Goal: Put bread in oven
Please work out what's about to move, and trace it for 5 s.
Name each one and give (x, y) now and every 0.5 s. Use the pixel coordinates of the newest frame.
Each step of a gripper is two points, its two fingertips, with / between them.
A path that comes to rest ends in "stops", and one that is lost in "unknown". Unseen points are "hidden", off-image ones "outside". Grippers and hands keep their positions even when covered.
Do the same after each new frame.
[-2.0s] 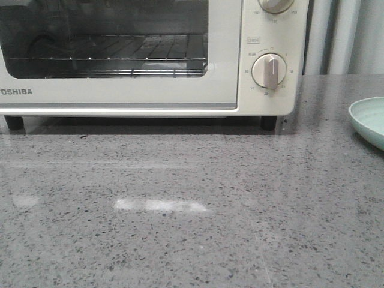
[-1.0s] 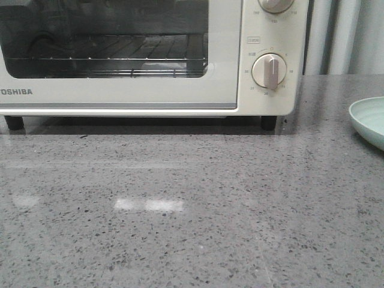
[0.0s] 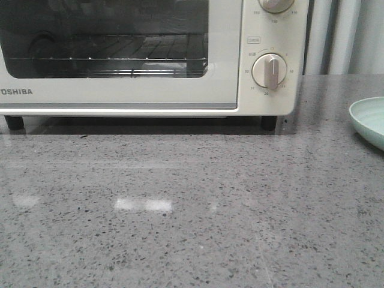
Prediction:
oven door with glass window: (119, 53) (119, 53) (119, 53) (119, 53) (119, 53) (119, 53) (119, 53) (120, 54) (123, 75) (125, 151) (123, 152)

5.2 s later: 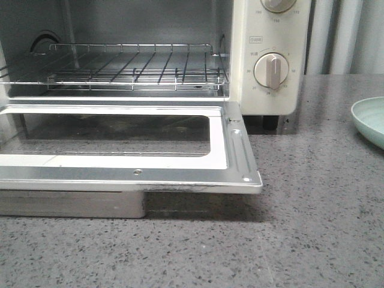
golden croissant bread: hidden hidden hidden (380, 4) (332, 9) (271, 15) (211, 24) (150, 35) (144, 35) (138, 34) (145, 42)
right gripper: outside outside outside outside outside outside outside (171, 15)/(181, 10) (165, 22)/(175, 14) (158, 25)/(168, 16) (146, 27)/(165, 13)

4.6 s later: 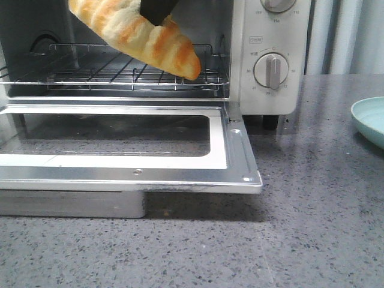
golden croissant bread: (136, 34) (147, 44) (153, 51) stops
right gripper: (156, 25)/(166, 16) (144, 28)/(164, 12) (137, 29)/(164, 9) outside outside outside outside outside outside outside outside

